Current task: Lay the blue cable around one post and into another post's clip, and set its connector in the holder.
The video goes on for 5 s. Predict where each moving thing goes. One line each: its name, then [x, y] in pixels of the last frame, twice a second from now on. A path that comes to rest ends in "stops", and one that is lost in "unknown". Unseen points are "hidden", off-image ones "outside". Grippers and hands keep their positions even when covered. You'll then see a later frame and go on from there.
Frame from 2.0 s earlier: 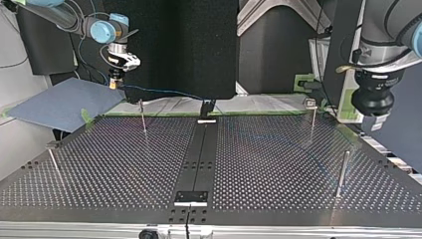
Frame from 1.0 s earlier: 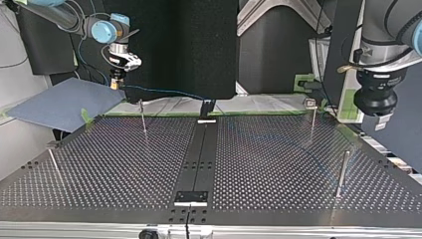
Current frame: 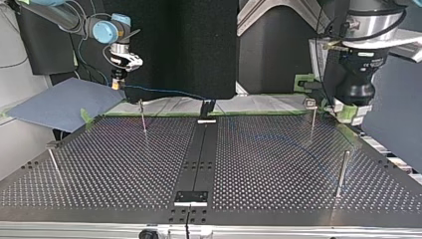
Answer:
robot's left gripper: [348, 115] [299, 106] [273, 92] [258, 79] [238, 86] [215, 83] [184, 82] [179, 91] [193, 93] [186, 98] [193, 95]

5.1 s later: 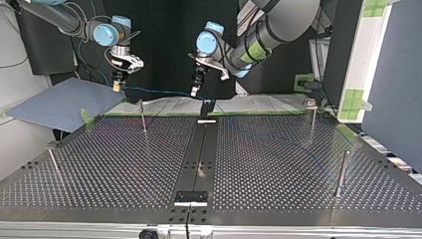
robot's left gripper: [193, 93] [198, 83] [205, 72] [200, 78] [196, 84] [192, 89] [193, 88] [192, 94] [191, 100] [194, 103] [190, 101]

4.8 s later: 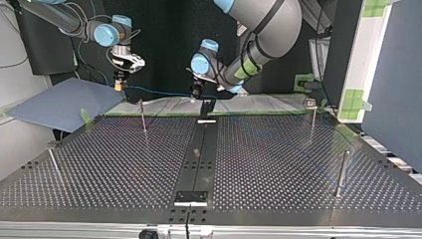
blue cable: [249, 133] [248, 130] [247, 126] [245, 122] [243, 120] [241, 118] [241, 124] [243, 127] [243, 133] stops
robot's left gripper: [192, 102] [190, 100] [187, 97] [181, 93] [182, 92] [173, 88] [173, 87] [174, 86] [174, 92] [178, 94] [182, 90]
robot's right gripper: [121, 86] [120, 86] [114, 86] [110, 85] [105, 84] [100, 85] [104, 85] [106, 85] stops

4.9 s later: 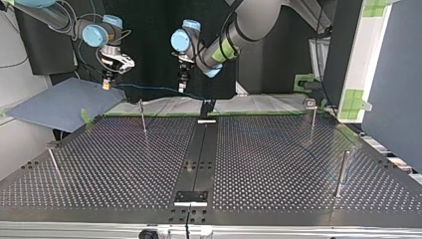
robot's left gripper: [182, 89] [182, 92] [183, 101] [184, 101] [184, 100] [181, 100] [179, 98] [176, 97] [177, 97] [174, 97] [171, 99]

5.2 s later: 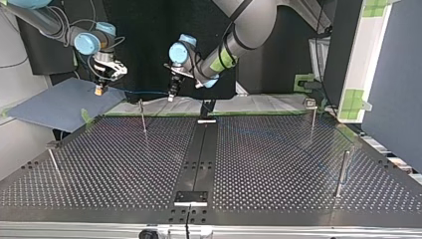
blue cable: [240, 131] [238, 131] [237, 130] [236, 130] [236, 127] [235, 129] [234, 133] [234, 135] stops
robot's left gripper: [170, 100] [165, 97] [160, 98] [159, 97] [157, 93] [153, 96] [155, 99] [158, 104] [159, 106] [162, 106] [165, 111]
robot's right gripper: [101, 91] [99, 94] [95, 95] [94, 95] [97, 96] [94, 98] [96, 100] [96, 102] stops

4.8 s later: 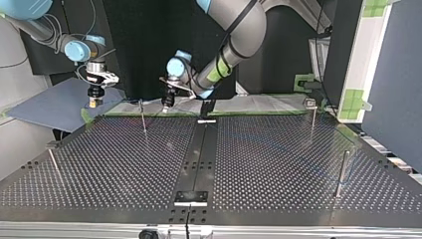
robot's left gripper: [164, 111] [163, 112] [165, 113] [166, 116] [164, 113] [159, 112] [154, 106] [174, 95] [173, 86] [163, 86] [162, 86]

